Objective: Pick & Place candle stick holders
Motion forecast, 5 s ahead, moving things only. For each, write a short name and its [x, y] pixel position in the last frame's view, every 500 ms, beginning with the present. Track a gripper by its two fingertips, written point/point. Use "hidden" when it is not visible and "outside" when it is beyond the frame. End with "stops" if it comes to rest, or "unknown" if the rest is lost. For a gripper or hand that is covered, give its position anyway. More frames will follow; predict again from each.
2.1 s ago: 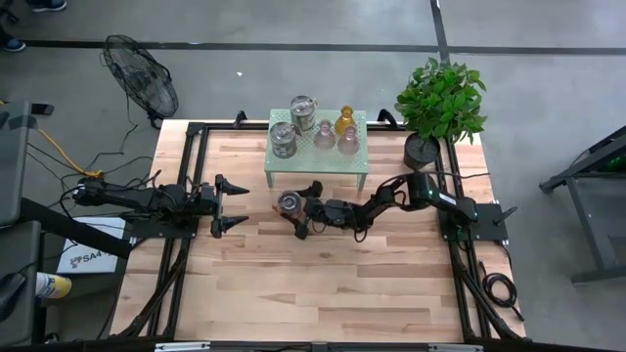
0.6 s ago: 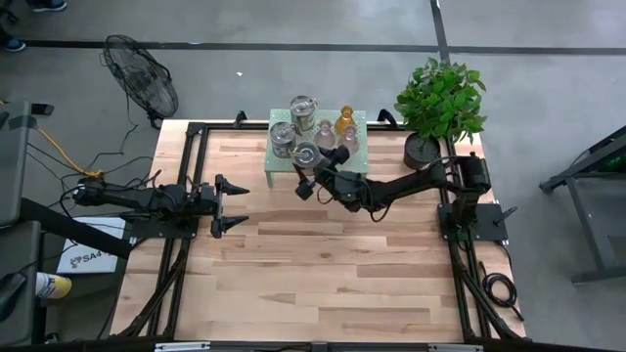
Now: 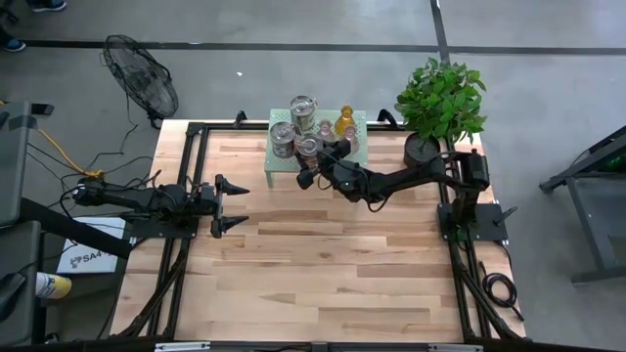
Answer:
robot's right gripper: [297, 153]/[315, 139] [295, 153]/[313, 138] [296, 153]/[315, 137] [297, 154]/[316, 137] [296, 153]/[315, 136] [297, 152]/[316, 135] [295, 151]/[313, 133] [293, 147]/[312, 128] [304, 162]/[321, 139] [311, 203]/[316, 177] [325, 211]/[330, 186]

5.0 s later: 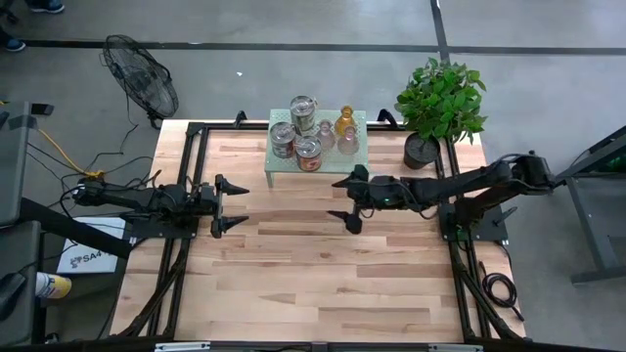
robot's right gripper: [325, 211]/[330, 186] [346, 212]/[349, 191] [348, 207]/[350, 195] [322, 188]/[322, 187] [314, 170]/[314, 170] [316, 164]/[316, 164] [316, 165]/[316, 165] [344, 177]/[344, 177] [367, 185]/[367, 185] [373, 198]/[373, 198] [380, 200]/[380, 200]

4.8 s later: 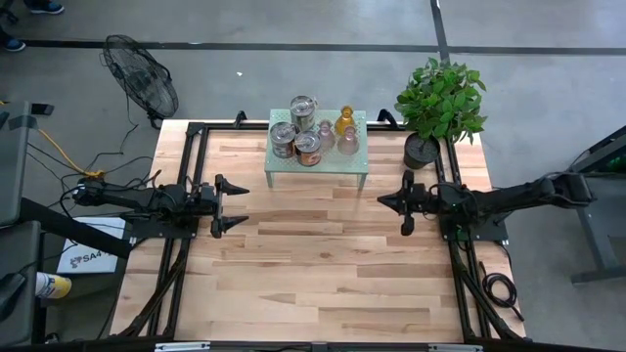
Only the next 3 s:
robot's right gripper: [376, 199]/[376, 199] [385, 200]/[385, 200] [390, 207]/[390, 207] stops

